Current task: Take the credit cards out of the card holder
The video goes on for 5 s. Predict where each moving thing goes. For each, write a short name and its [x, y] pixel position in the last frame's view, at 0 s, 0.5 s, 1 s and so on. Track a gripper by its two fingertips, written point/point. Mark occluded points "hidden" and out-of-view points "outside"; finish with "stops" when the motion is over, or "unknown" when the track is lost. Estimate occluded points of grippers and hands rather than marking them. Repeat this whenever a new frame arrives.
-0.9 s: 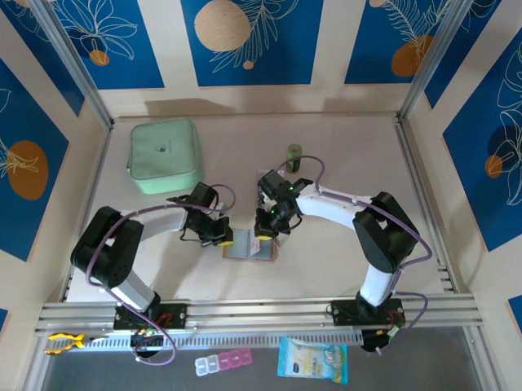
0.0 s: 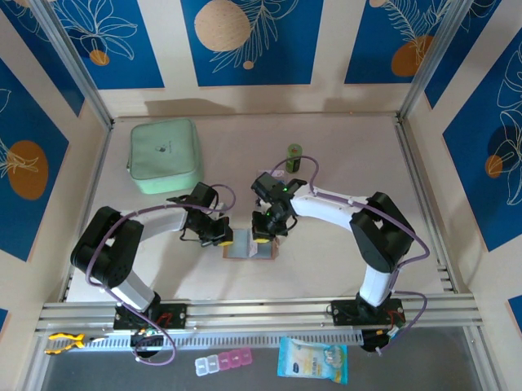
pale pink credit card: [254, 244] [254, 221] [268, 192] [274, 167] [276, 170] [273, 175] [271, 177] hidden [271, 177] stops
robot's right gripper: [262, 232]/[262, 232] [265, 213]/[265, 212] [281, 184]/[281, 184] [287, 160]/[287, 160] [288, 164]/[288, 164] [287, 166]/[288, 162] [277, 169]/[280, 166] [258, 215]/[259, 215] [235, 231]/[237, 232] [242, 236]/[244, 237] [246, 234]/[248, 234]

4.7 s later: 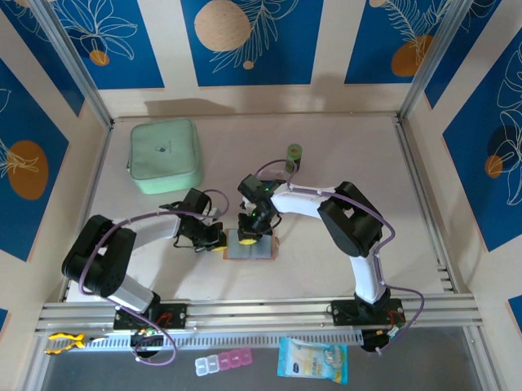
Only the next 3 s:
robot's left gripper: [225, 245]/[225, 245] [223, 243]/[224, 243] [197, 228]/[223, 224] [162, 204]/[192, 205] [151, 194]/[180, 196] [152, 182]/[181, 184] [155, 183]/[183, 184]
robot's right gripper: [246, 235]/[249, 236] [244, 228]/[250, 228] [267, 213]/[293, 216] [324, 196]/[353, 198] [350, 183]/[378, 188] [340, 178]/[367, 182] [339, 176]/[366, 179]

